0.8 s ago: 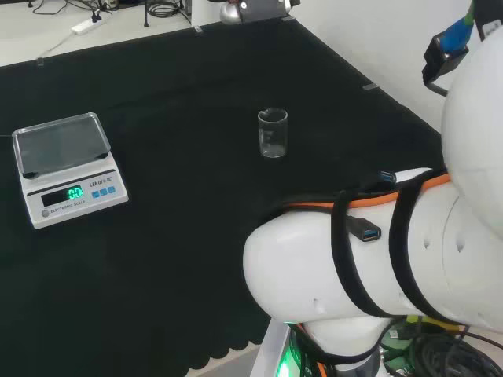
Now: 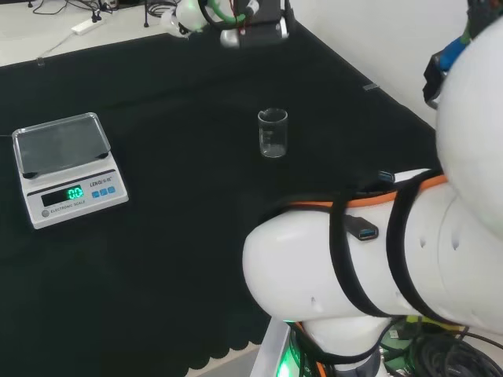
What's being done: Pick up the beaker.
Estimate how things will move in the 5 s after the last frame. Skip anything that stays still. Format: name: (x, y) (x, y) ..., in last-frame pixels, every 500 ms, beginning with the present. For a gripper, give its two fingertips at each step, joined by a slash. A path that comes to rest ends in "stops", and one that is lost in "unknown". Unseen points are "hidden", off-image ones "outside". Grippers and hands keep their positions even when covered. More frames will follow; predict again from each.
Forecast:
clear glass beaker: (273, 134) (273, 134) (273, 134) (273, 134) (273, 134) (273, 134) (272, 136) (272, 138) (271, 137) (268, 129) (247, 102)
robot gripper: (167, 24)/(193, 2) (181, 57)/(205, 20) (207, 86)/(229, 47) (222, 98)/(245, 61) (238, 111)/(260, 74) (251, 122)/(271, 88) (253, 133)/(269, 101) (254, 143)/(266, 115) (254, 146)/(263, 120) (251, 138)/(260, 113) (230, 113)/(238, 87)

